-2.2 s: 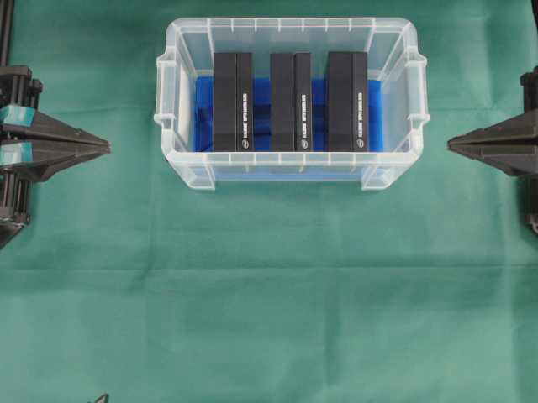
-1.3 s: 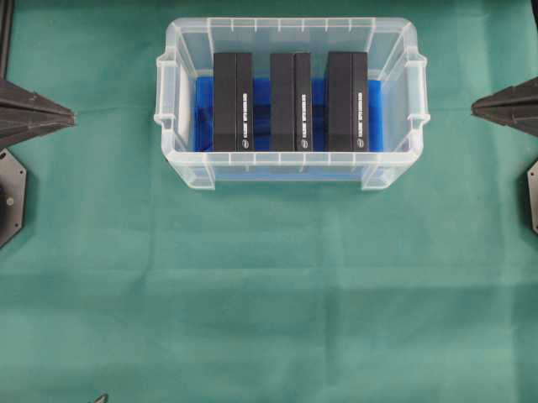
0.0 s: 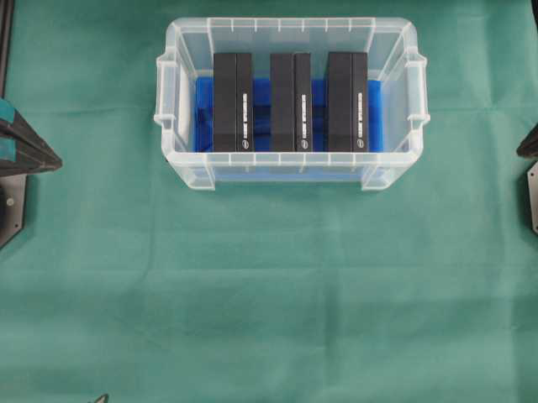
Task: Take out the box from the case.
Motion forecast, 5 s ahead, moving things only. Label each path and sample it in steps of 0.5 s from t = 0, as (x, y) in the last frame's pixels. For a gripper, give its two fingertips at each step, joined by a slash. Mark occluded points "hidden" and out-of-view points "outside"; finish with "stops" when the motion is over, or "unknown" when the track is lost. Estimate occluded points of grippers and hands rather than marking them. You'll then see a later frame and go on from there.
robot's left gripper: (55, 158)/(55, 159) (51, 157)/(51, 158) (29, 154)/(29, 155) (34, 135)/(35, 135) (30, 73)/(31, 74) (33, 64)/(35, 64) (3, 61)/(66, 73) stops
robot's right gripper: (526, 156)/(527, 152) (521, 156)/(523, 152) (536, 146)/outside (527, 128)/(531, 127) (524, 66)/(529, 65) (519, 61)/(524, 61) (500, 66)/(531, 63) (484, 67)/outside (486, 67)/outside (467, 64)/(536, 63) (406, 54)/(474, 53)

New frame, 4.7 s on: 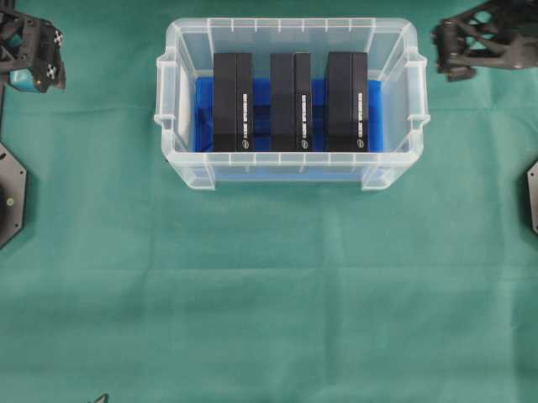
robot's right gripper: (446, 59)/(515, 59) (382, 52)/(450, 50) (312, 56)/(378, 53) (262, 58)/(328, 56) (260, 62)/(325, 59) (260, 62)/(325, 59) (260, 62)/(325, 59) (260, 66)/(325, 63) (262, 79)/(325, 75) (263, 97)/(323, 93) (262, 103)/(321, 100)

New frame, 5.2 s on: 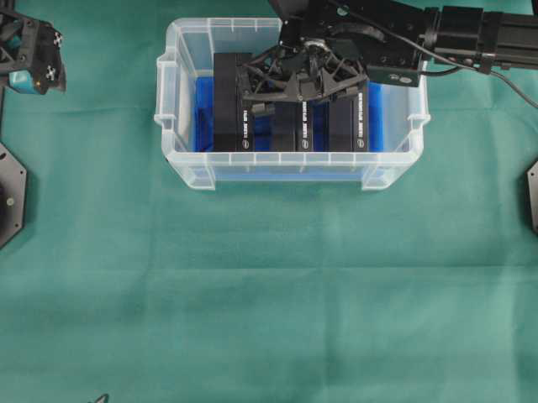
black camera box: (291, 109) (291, 109) (294, 109) (295, 106) (297, 102) (300, 86) (304, 66) (306, 60) (308, 59) (308, 67) (307, 76)
robot's right gripper: (265, 102)/(323, 99) (265, 108)/(321, 106) (271, 109)/(312, 110) (269, 108)/(310, 109) (272, 100)/(315, 100) (272, 80)/(320, 79) (276, 53)/(328, 52) (281, 44)/(335, 43) stops

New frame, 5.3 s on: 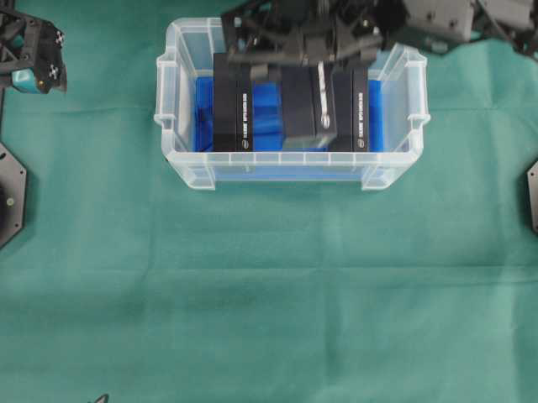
black camera box: (307, 81) (308, 138) (309, 194) (309, 250) (305, 264) (302, 272) (304, 272) (299, 268) stops
robot's right gripper: (275, 67)/(330, 66) (275, 158)/(331, 154) (283, 234)/(341, 233) (281, 238)/(337, 236) (276, 256)/(325, 254) (281, 267)/(325, 267) (282, 266)/(326, 265) (277, 266)/(328, 265) (272, 266)/(330, 265) (274, 261)/(334, 261) (269, 250)/(335, 248)

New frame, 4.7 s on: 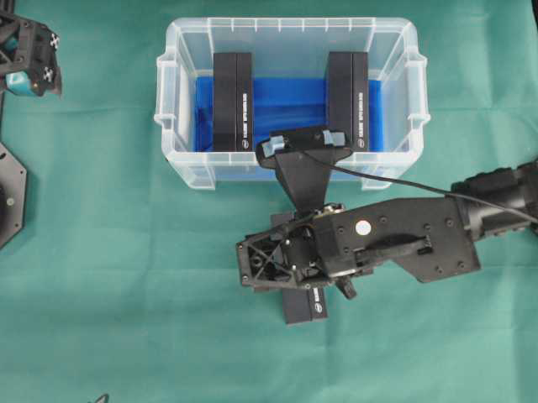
robot's left gripper: outside/(62, 78) outside/(62, 78) outside/(62, 77) outside/(56, 77) outside/(56, 78) outside/(56, 78) outside/(56, 78) outside/(57, 79) outside/(57, 79) (14, 72)/(80, 77) (84, 64)/(151, 73)
robot's right gripper: (271, 256)/(333, 255) (267, 246)/(334, 244) (289, 250)/(358, 245) (380, 239)/(451, 235) (481, 233)/outside (483, 207)/outside (487, 108)/outside (497, 75)/outside (493, 75)/outside stops

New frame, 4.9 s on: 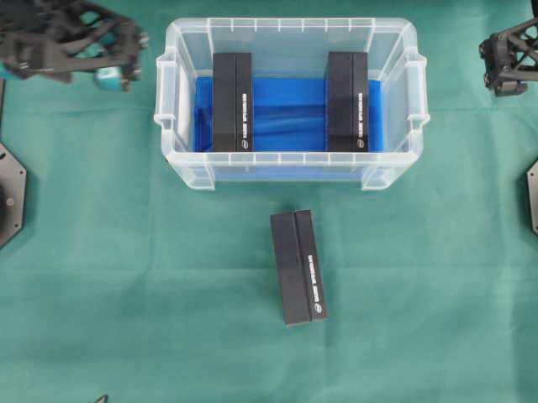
robot's left gripper: (67, 67)/(134, 75) (146, 57)/(213, 67) (198, 58)/(265, 68) (198, 59)/(265, 70) (198, 59)/(265, 69) (195, 64)/(261, 75) (201, 88)/(262, 96) (201, 98)/(258, 104) (209, 104)/(263, 109) (208, 106)/(262, 111) (215, 107)/(251, 111)
robot's right gripper: (493, 75)/outside (492, 76)/outside (491, 75)/outside (491, 75)/outside (491, 75)/outside (491, 75)/outside (491, 76)/outside (489, 76)/outside (486, 75)/outside (482, 73)/outside (482, 73)/outside

